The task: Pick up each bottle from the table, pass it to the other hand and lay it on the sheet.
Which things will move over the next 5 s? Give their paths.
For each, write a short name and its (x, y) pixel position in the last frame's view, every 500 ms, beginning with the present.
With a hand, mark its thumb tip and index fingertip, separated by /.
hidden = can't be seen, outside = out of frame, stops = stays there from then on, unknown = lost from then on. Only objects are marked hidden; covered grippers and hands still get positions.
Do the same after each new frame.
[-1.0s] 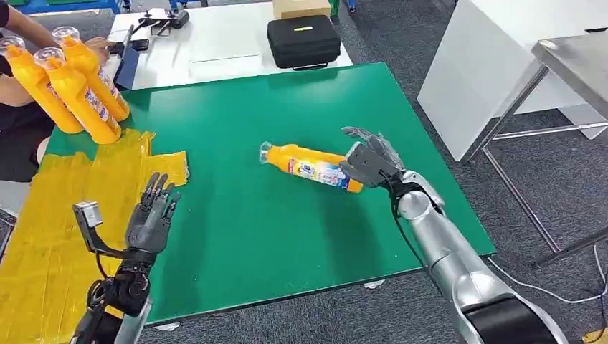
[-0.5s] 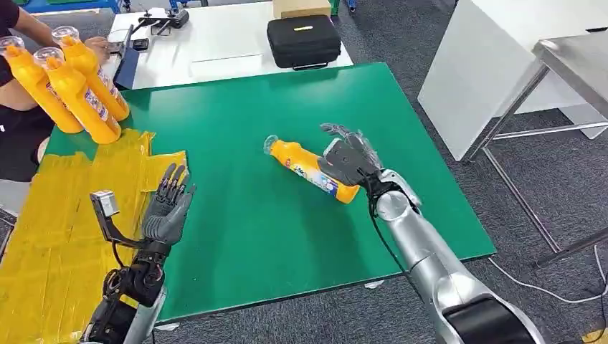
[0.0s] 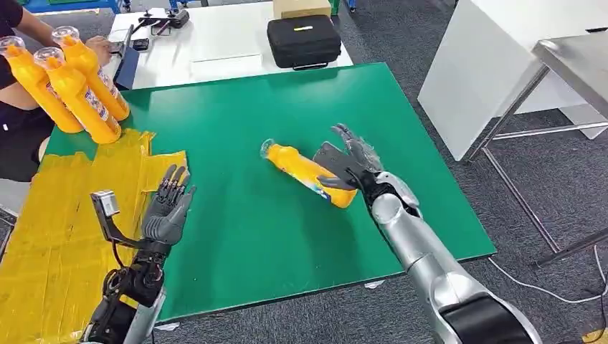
orange juice bottle: (312, 175) (302, 187) (297, 188) (295, 189) (299, 149) (303, 108) (251, 139) (223, 145) (205, 159) (186, 178) (177, 185)
left robot hand: (181, 199)/(195, 186) (182, 193)/(198, 180) (185, 190)/(200, 177) (186, 185)/(201, 172) (186, 190)/(201, 177) (185, 196)/(200, 182) (200, 189)/(219, 174) (202, 180)/(217, 166) (197, 179)/(203, 160) (191, 181)/(188, 155) (187, 181)/(170, 160)
right robot hand: (318, 179)/(333, 126) (318, 197)/(331, 150) (308, 210)/(318, 166) (306, 212)/(313, 175) (307, 185)/(322, 145) (308, 157)/(332, 114) (263, 178)/(278, 136) (234, 183)/(250, 140) (217, 197)/(232, 154) (202, 214)/(214, 172) (194, 221)/(206, 180)

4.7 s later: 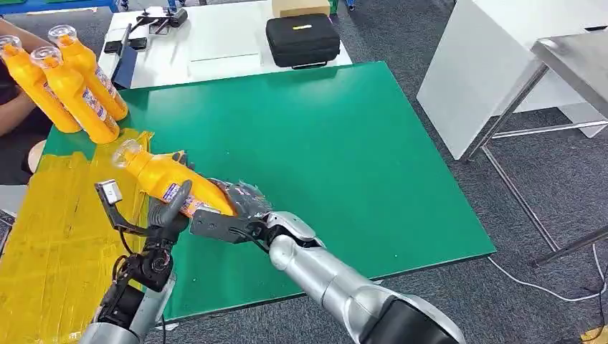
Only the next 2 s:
orange juice bottle: (179, 185) (175, 185) (119, 172) (109, 186) (114, 208)
left robot hand: (188, 181)/(181, 153) (186, 181)/(162, 164) (145, 168)/(89, 159) (137, 185)/(96, 165) (140, 210)/(127, 173)
right robot hand: (196, 221)/(207, 180) (193, 221)/(205, 180) (250, 183)/(268, 140) (276, 162)/(288, 123) (290, 147)/(292, 113)

